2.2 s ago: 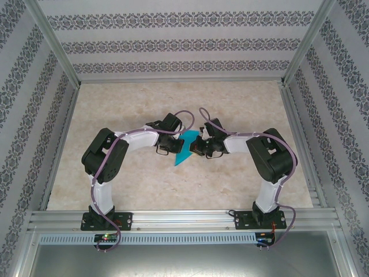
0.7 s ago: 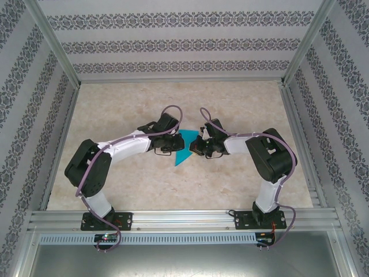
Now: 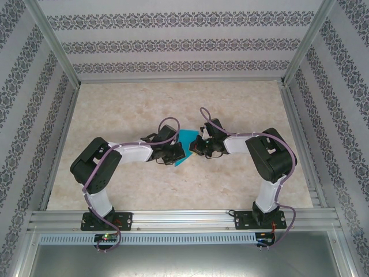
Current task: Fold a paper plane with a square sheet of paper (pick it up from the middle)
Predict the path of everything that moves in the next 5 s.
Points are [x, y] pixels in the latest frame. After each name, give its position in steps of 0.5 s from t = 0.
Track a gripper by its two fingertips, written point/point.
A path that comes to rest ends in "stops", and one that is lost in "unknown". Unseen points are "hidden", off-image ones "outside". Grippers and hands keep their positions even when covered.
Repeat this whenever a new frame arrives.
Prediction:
robot's left gripper: [183, 157]/[184, 157] [181, 161]/[181, 161] [176, 166]/[177, 166] [184, 155]/[185, 155] [184, 160]/[184, 160] [178, 169]/[178, 169] [179, 162]/[179, 162] stops
robot's right gripper: [190, 150]/[190, 150] [190, 150]/[190, 150] [190, 150]/[190, 150] [190, 150]/[190, 150] [191, 150]/[191, 150] [191, 150]/[191, 150] [191, 150]/[191, 150] [191, 150]/[191, 150] [182, 155]/[182, 155] [189, 153]/[189, 153] [205, 141]/[205, 141]

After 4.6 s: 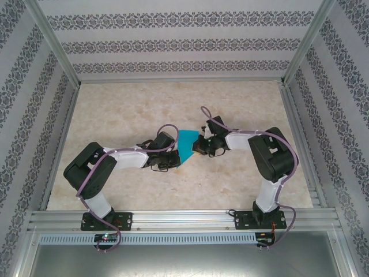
folded teal paper: [186, 145] [186, 145] [186, 145] [186, 145] [186, 146] [186, 146] [186, 146] [186, 147] [186, 145] [187, 142] [188, 126]
robot's left gripper: [178, 165]/[179, 164] [177, 164]/[178, 163] [179, 150]/[183, 149] [180, 154]/[180, 154] [179, 154]/[180, 154] [179, 154]/[180, 154] [179, 154]/[180, 154] [178, 155]/[181, 154] [172, 151]/[181, 148] [165, 151]/[181, 146] [158, 140]/[175, 140]
robot's right gripper: [194, 150]/[194, 150] [204, 140]/[205, 140] [197, 142]/[207, 148] [195, 145]/[202, 150] [193, 147]/[199, 152] [192, 147]/[198, 151] [193, 147]/[197, 150] [190, 148]/[192, 150] [189, 149]/[190, 150] [191, 143]/[191, 143] [192, 123]/[192, 123]

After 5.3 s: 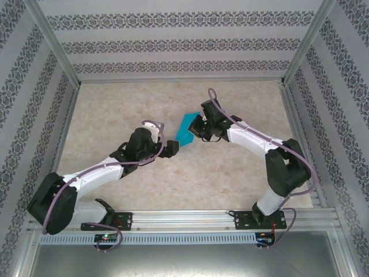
folded teal paper: [187, 129] [191, 138] [191, 137] [191, 137] [192, 138] [195, 139] [197, 140] [198, 141] stops
robot's left gripper: [160, 138]/[177, 143] [169, 142]/[183, 152] [177, 142]/[186, 149] [180, 143]/[185, 146] [181, 143]/[186, 147] [184, 143]/[186, 145] [187, 145]/[188, 146] [190, 147]/[191, 147] [193, 149]/[193, 149] stops
robot's right gripper: [190, 130]/[190, 130] [191, 135]/[191, 135] [190, 135]/[191, 136] [189, 135]/[191, 138] [190, 136]/[191, 136] [189, 136]/[191, 138] [191, 130]/[199, 138] [201, 129]/[209, 136] [199, 135]/[204, 139] [198, 138]/[204, 143] [198, 140]/[204, 145]

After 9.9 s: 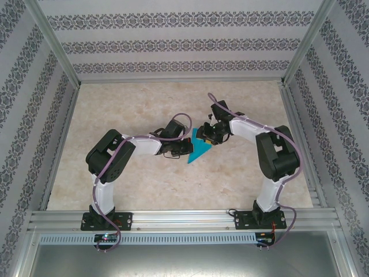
robot's right gripper: [198, 138]/[205, 141] [196, 140]/[196, 140] [196, 145]/[196, 145] [196, 146]/[196, 146] [196, 146]/[196, 146] [196, 146]/[196, 146] [198, 141]/[198, 141] [200, 135]/[200, 135] [196, 143]/[196, 143] [206, 125]/[206, 125] [197, 135]/[197, 135]

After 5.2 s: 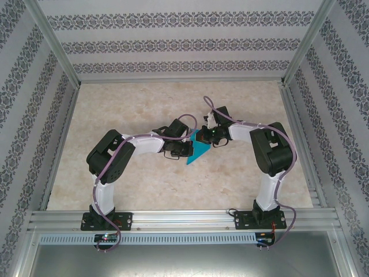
robot's left gripper: [191, 155]/[191, 155] [190, 155]/[191, 155] [191, 155]/[191, 155] [191, 155]/[191, 155] [191, 155]/[191, 155] [191, 155]/[191, 155] [190, 155]/[193, 155] [191, 158]/[194, 157] [195, 155]/[198, 155] [196, 158]/[199, 158] [196, 160]/[199, 159]
robot's right gripper: [196, 139]/[196, 139] [202, 133]/[202, 133] [210, 124]/[210, 124] [201, 134]/[201, 134] [209, 126]/[209, 126] [197, 140]/[197, 140] stops

